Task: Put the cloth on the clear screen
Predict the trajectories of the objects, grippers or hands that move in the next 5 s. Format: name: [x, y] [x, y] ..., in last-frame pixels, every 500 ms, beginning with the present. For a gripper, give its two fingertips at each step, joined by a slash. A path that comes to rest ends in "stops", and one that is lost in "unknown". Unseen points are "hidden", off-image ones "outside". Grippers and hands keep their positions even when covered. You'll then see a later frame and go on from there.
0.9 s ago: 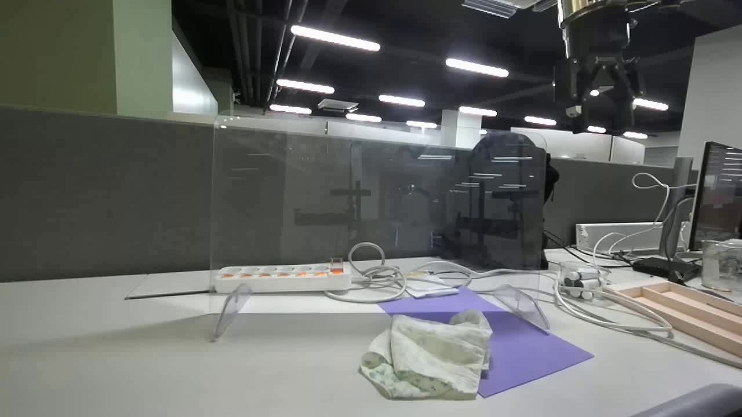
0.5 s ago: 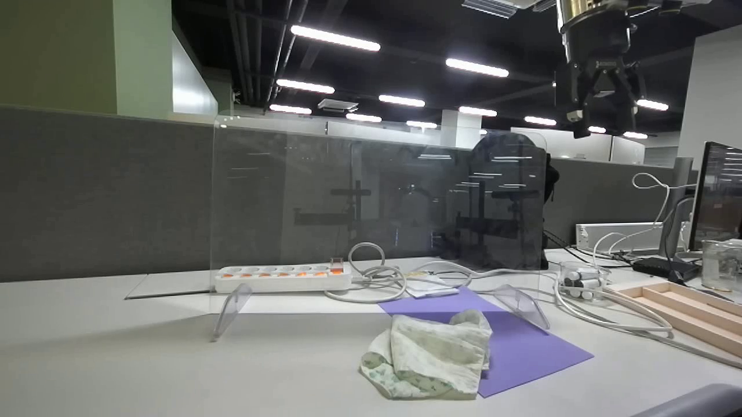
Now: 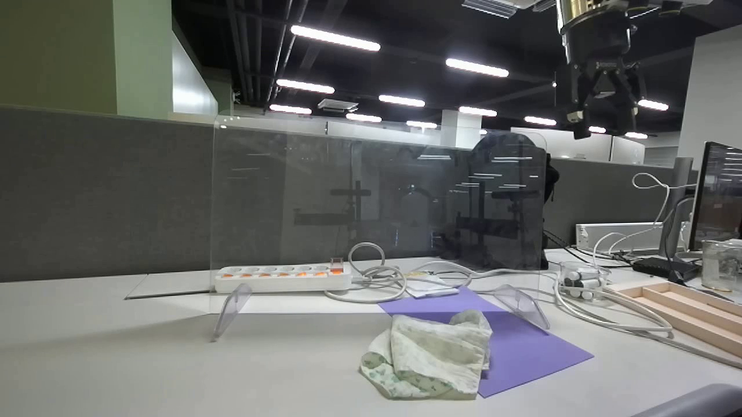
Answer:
gripper: [624, 133]/[585, 137] [621, 135]/[582, 139] [577, 166]/[541, 169] [560, 183]/[518, 184] [515, 219]/[467, 221] [520, 242]/[470, 248] [522, 267]/[473, 273] [523, 302]/[476, 310] [505, 317]/[459, 329] [486, 317]/[445, 331] [472, 332]/[442, 345]

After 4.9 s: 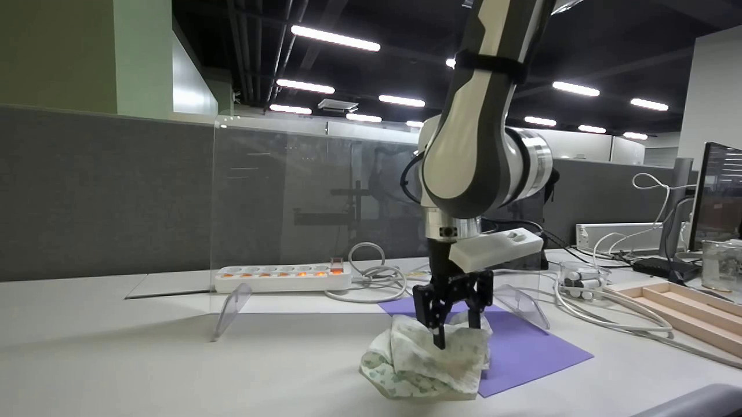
pale green patterned cloth: [428, 358] [428, 358] [433, 357] [439, 332] [424, 291] [396, 251] [367, 213] [348, 168] [350, 144] [351, 128] [352, 137]
gripper: [473, 331]/[441, 345] [463, 334]/[452, 339] [472, 333]/[472, 333] [466, 270]/[466, 271] [447, 197]/[447, 198] [430, 194]/[429, 194] [381, 138]/[380, 138] [355, 80]/[355, 80] [351, 64]/[351, 63] [358, 59]/[358, 59] [375, 76]/[374, 76]

